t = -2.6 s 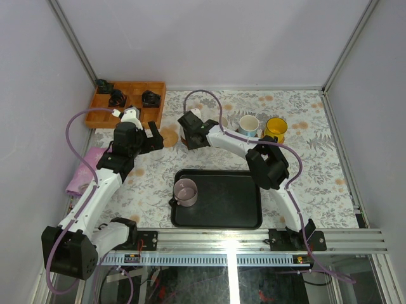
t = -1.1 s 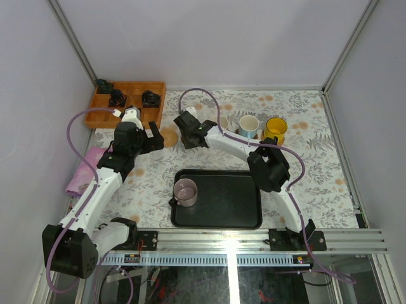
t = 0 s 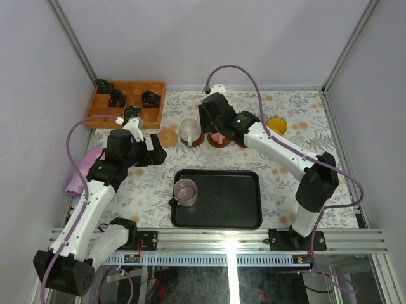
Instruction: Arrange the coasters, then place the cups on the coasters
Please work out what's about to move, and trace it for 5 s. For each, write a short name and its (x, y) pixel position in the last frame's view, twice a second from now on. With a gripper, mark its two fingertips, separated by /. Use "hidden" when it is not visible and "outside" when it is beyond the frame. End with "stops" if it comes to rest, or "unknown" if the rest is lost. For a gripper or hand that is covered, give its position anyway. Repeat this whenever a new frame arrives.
purple mug: (185, 193) (185, 193) (185, 193) (185, 193) (185, 193) (185, 193) (185, 193) (185, 192) (189, 189) (196, 183) (197, 180)
robot's left gripper: (146, 155)/(167, 154) (152, 173)/(172, 169) (153, 193)/(171, 189) (160, 201)/(181, 206) (164, 190)/(186, 198) (163, 189)/(185, 200) (163, 192)/(183, 202) (168, 195)/(182, 203) (178, 193)/(188, 199) (183, 189)/(193, 193) (184, 187)/(193, 190)
robot's right gripper: (204, 125)/(217, 123) (213, 128)/(226, 126) (213, 117)/(227, 114) (215, 122)/(229, 119) (217, 122)/(230, 120) (218, 126)/(232, 124) (218, 127)/(231, 125) (218, 127)/(231, 125) (219, 127)/(232, 125) (222, 126)/(236, 123) (223, 124)/(236, 121)

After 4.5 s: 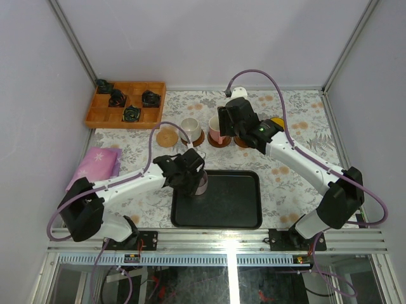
purple mug: (196, 183) (197, 179) (188, 165) (178, 149) (164, 139) (163, 131) stops
robot's left gripper: (183, 189)/(193, 193) (184, 187)/(193, 189) (187, 186)/(189, 187) (180, 164)/(182, 165) (159, 155)/(162, 155) (160, 144)/(162, 144) (161, 141)/(163, 141) (161, 140)/(164, 140) (162, 140)/(164, 140) (162, 143)/(164, 143) (156, 141)/(169, 141)
robot's right gripper: (222, 126)/(236, 123) (223, 124)/(236, 122) (223, 126)/(236, 123) (235, 135)/(236, 135) (226, 146)/(226, 146) (219, 150)/(219, 150) (218, 153)/(218, 153) stops

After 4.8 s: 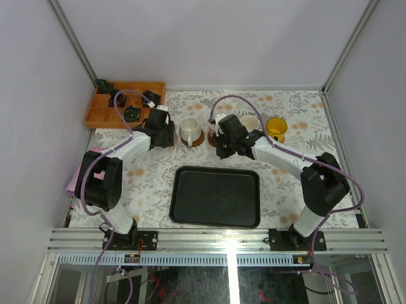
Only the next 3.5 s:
robot's left gripper: (157, 141)/(168, 141) (154, 139)/(170, 138) (152, 123)/(170, 121) (166, 112)/(183, 111) (173, 110)/(193, 110) (143, 115)/(165, 110) (109, 139)/(131, 127) (103, 153)/(124, 138)
robot's right gripper: (218, 153)/(218, 153) (218, 153)/(218, 153) (219, 153)/(219, 153) (231, 139)/(231, 139) (280, 127)/(284, 128) (320, 133)/(329, 139) (327, 135)/(339, 146) (330, 133)/(343, 144)

